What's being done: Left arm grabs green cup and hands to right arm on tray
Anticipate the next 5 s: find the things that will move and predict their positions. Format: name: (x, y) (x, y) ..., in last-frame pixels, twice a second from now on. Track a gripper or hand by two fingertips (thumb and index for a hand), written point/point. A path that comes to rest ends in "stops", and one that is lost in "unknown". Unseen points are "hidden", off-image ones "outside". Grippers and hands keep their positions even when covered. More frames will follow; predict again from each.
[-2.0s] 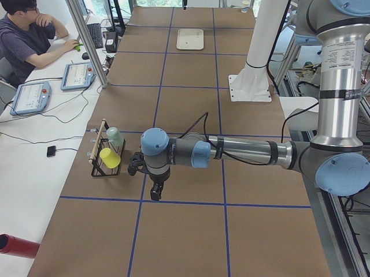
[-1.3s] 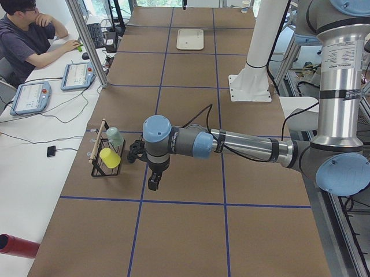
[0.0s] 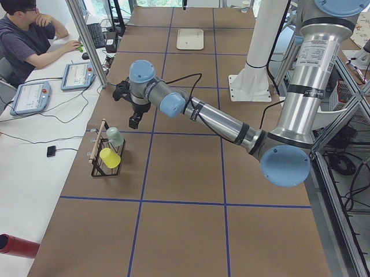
human hand on the left: (38, 17)/(36, 24) (38, 17)/(36, 24) (38, 17)/(36, 24) (38, 17)/(36, 24) (36, 16)/(33, 21) (34, 14)/(29, 18) (32, 13)/(27, 16) stops
robot's left gripper: (136, 128)/(145, 113) (121, 112)/(131, 99) (107, 124)/(117, 112) (100, 131)/(111, 120) (104, 133)/(114, 122) (105, 137)/(115, 126) (106, 137)/(114, 126) (107, 138)/(115, 126) stops

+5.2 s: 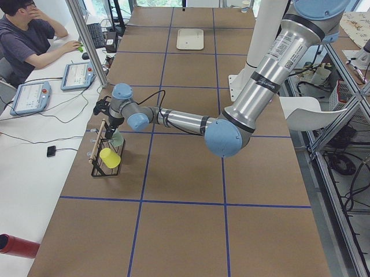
pale green cup: (116, 137) (116, 137) (116, 137) (117, 136) (117, 132) (115, 126) (113, 119) (122, 106) (136, 92) (152, 77) (171, 62)
robot's left gripper: (109, 139)/(116, 127) (109, 138)/(116, 128) (109, 137)/(115, 129) (110, 136)/(115, 128) (110, 133)/(116, 124) (102, 125)/(108, 116) (104, 118)/(110, 109) (116, 109)/(120, 99) (135, 95)/(136, 84) (152, 81)/(152, 69) (171, 70)/(170, 59)
robot's right gripper: (182, 11)/(181, 6) (182, 11)/(181, 6) (182, 11)/(181, 6) (182, 11)/(181, 6) (182, 11)/(181, 6) (182, 11)/(181, 6) (182, 11)/(181, 6) (179, 11)/(179, 8) (172, 9)/(174, 7) (167, 9)/(170, 9) (165, 6)/(169, 10)

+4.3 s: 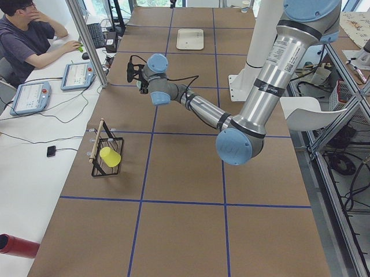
pale green cup: (143, 84) (162, 69) (181, 54) (196, 41) (197, 38) (192, 38) (189, 36) (190, 33) stops
robot's left gripper: (144, 88)/(144, 76) (161, 75)/(160, 63) (180, 64)/(179, 53) (197, 50)/(195, 40) (196, 44)/(193, 34) (192, 44)/(187, 34) (186, 49)/(182, 40) (189, 45)/(185, 35) stops
robot's right gripper: (169, 9)/(171, 8) (165, 8)/(169, 9) (167, 7)/(171, 12) (170, 5)/(175, 14) (176, 4)/(180, 15) (185, 7)/(189, 19) (188, 10)/(192, 22) (187, 14)/(191, 27) (187, 16)/(191, 28) (186, 18)/(191, 30) (186, 19)/(190, 32)

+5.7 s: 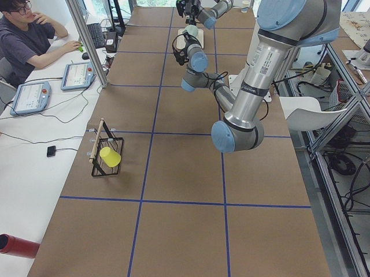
pale green cup: (191, 32) (192, 32) (192, 32) (192, 32) (184, 36) (178, 39) (177, 37) (179, 33) (185, 28) (188, 30) (190, 33)
human hand on the left: (35, 16)/(32, 19) (36, 16)/(33, 20) (39, 17)/(37, 17) (45, 18)/(43, 12) (40, 16)/(36, 12) (36, 14)/(31, 12) stops
robot's left gripper: (190, 43)/(185, 33) (190, 42)/(186, 33) (190, 42)/(186, 32) (191, 44)/(185, 30) (189, 49)/(184, 34) (186, 61)/(183, 46) (186, 75)/(187, 60) (184, 93)/(188, 81) (174, 120)/(183, 110) (160, 147)/(173, 137) (155, 163)/(169, 151)
robot's right gripper: (186, 24)/(188, 31) (187, 27)/(188, 32) (188, 28)/(189, 30) (188, 29)/(188, 29) (183, 30)/(184, 30) (172, 36)/(172, 37) (170, 36)/(170, 36) (176, 33)/(177, 32) (183, 28)/(183, 28) (187, 30)/(187, 30) (190, 36)/(191, 35)

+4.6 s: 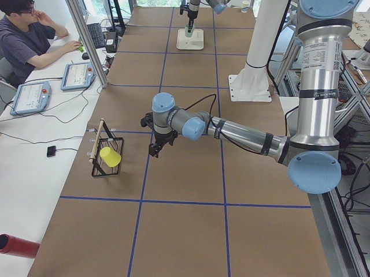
robot's left gripper: (157, 154)/(171, 144) (155, 164)/(169, 152) (155, 164)/(169, 152) (155, 165)/(168, 153) (152, 187)/(162, 171) (155, 206)/(164, 185) (166, 207)/(172, 186) (166, 205)/(173, 184) (169, 205)/(175, 183) stops
robot's right gripper: (188, 32)/(188, 32) (191, 36)/(191, 36) (186, 37)/(187, 33) (182, 25)/(181, 18) (178, 13)/(177, 7) (181, 6)/(179, 1) (185, 5)/outside stops

